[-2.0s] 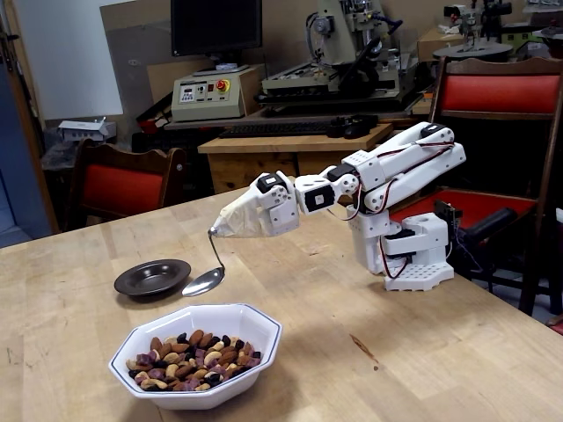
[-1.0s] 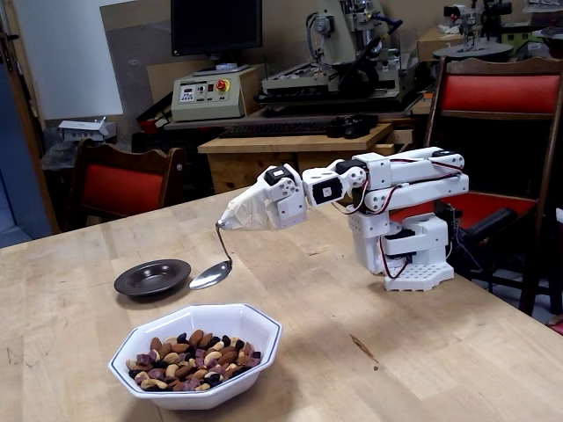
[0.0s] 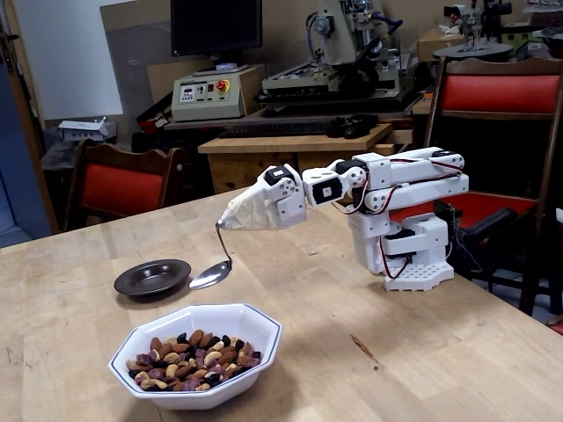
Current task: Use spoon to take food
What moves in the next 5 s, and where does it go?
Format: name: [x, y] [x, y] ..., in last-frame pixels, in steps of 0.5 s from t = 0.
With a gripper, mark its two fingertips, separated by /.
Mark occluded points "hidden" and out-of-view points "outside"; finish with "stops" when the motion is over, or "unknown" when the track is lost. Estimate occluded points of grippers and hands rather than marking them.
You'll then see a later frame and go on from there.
bent metal spoon: [216, 264] [202, 216] [186, 206] [171, 220] [164, 232] [162, 232] [175, 273] [192, 299] [185, 310] [175, 307] [175, 307]
gripper: [224, 220]/[224, 220] [220, 161]/[220, 161] [205, 139]/[205, 139] [177, 170]/[177, 170] [171, 169]/[171, 169] [175, 175]/[175, 175] [182, 209]/[182, 209] [197, 237]/[197, 237] [190, 252]/[190, 252] [178, 248]/[178, 248] [178, 248]/[178, 248]

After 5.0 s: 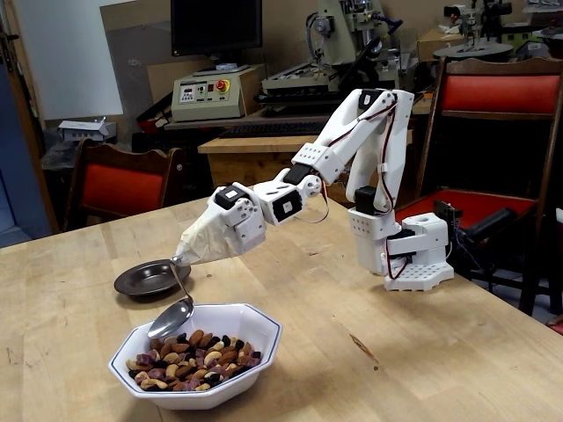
bent metal spoon: [175, 307] [209, 300] [227, 302] [236, 308] [235, 316] [228, 324] [219, 333] [209, 343] [203, 344] [190, 335] [170, 319]
cashew nut: [212, 357] [212, 357] [212, 357] [212, 357] [212, 356] [213, 356] [212, 357] [206, 364] [203, 362] [192, 351] [170, 333]
purple dried fruit cube: [200, 355] [200, 355] [200, 355] [200, 355] [199, 356] [197, 358] [194, 360] [186, 364] [182, 363] [170, 353] [149, 338]
gripper: [178, 248]/[178, 248] [213, 237]/[213, 237] [228, 238]/[228, 238] [237, 256]/[237, 256] [240, 261]/[240, 261] [242, 275]/[242, 275] [229, 298]/[229, 298] [205, 301]/[205, 301] [200, 300]/[200, 300] [189, 278]/[189, 278] [182, 253]/[182, 253]

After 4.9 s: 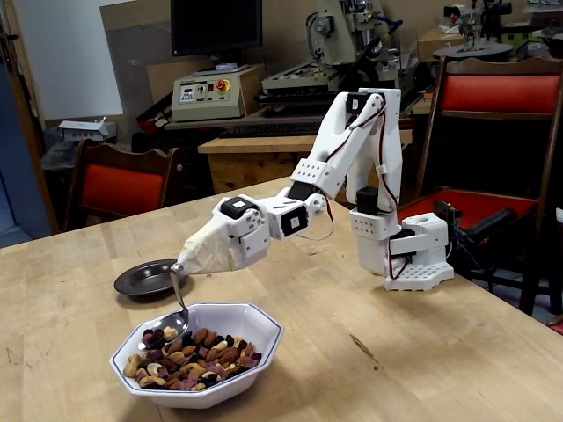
bent metal spoon: [170, 319] [170, 318] [165, 313] [146, 290] [140, 279] [130, 266] [126, 252] [129, 238] [133, 224] [139, 212] [146, 207]
cashew nut: [170, 333] [169, 332] [164, 327] [143, 304] [138, 292] [127, 278] [122, 264] [125, 249] [129, 234] [136, 223] [142, 215]
purple dried fruit cube: [149, 338] [149, 338] [144, 333] [123, 308] [116, 296] [107, 281] [104, 265] [109, 250] [114, 234] [121, 223] [128, 215]
gripper: [182, 253]/[182, 253] [182, 253]/[182, 253] [180, 252]/[180, 252] [163, 221]/[163, 221] [162, 214]/[162, 214] [147, 205]/[147, 205] [138, 195]/[138, 195] [135, 184]/[135, 184] [139, 174]/[139, 174] [144, 167]/[144, 167] [148, 163]/[148, 163]

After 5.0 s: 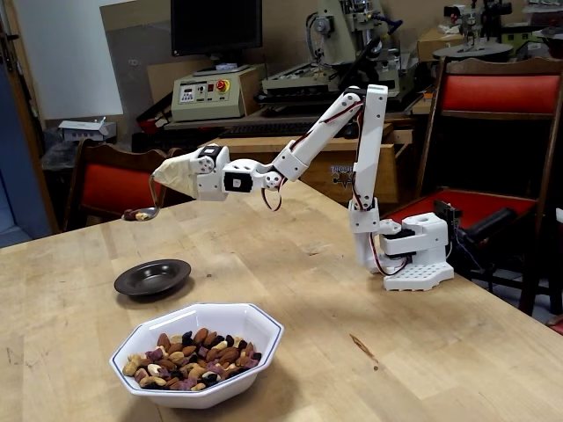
bent metal spoon: [146, 207] [157, 208] [157, 208] [163, 221] [168, 233] [172, 244] stops
cashew nut: [142, 215] [154, 217] [155, 217] [160, 230] [166, 242] [169, 253] stops
purple dried fruit cube: [128, 215] [142, 217] [142, 217] [148, 230] [154, 244] [158, 255] stops
gripper: [148, 163]/[148, 163] [160, 163]/[160, 163] [161, 164]/[161, 164] [161, 164]/[161, 164] [171, 195]/[171, 195] [166, 202]/[166, 202] stops

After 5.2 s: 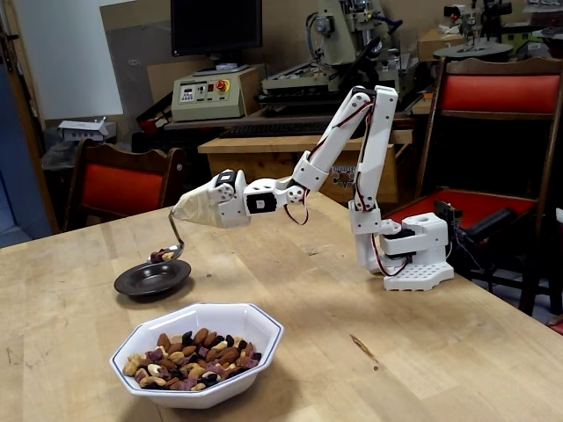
bent metal spoon: [170, 247] [171, 245] [170, 243] [166, 248] [165, 248] [165, 249] [159, 249] [147, 248] [136, 247] [130, 247] [130, 247]
cashew nut: [167, 256] [168, 254] [168, 256] [164, 278] [155, 306] [149, 310] stops
purple dried fruit cube: [156, 258] [156, 256] [156, 261] [150, 298] [103, 338] [77, 352] stops
gripper: [165, 203]/[165, 203] [165, 203]/[165, 203] [165, 204]/[165, 204] [164, 218]/[164, 218] [164, 224]/[164, 224] [164, 224]/[164, 224] [164, 223]/[164, 223] [143, 189]/[143, 189] stops

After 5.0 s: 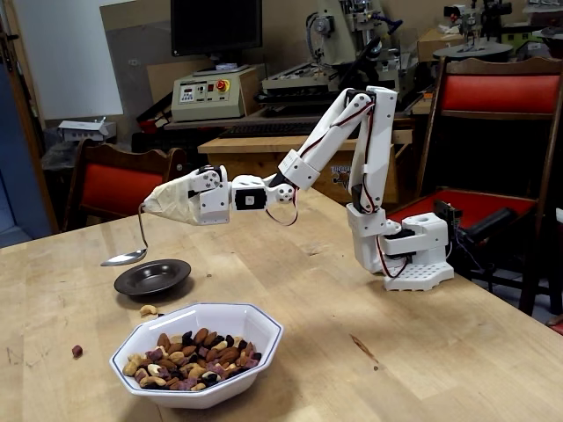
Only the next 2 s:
bent metal spoon: [130, 247] [126, 241] [117, 225] [117, 227] [116, 230]
gripper: [141, 191]/[141, 191] [140, 188]/[140, 188] [134, 174]/[134, 174] stops

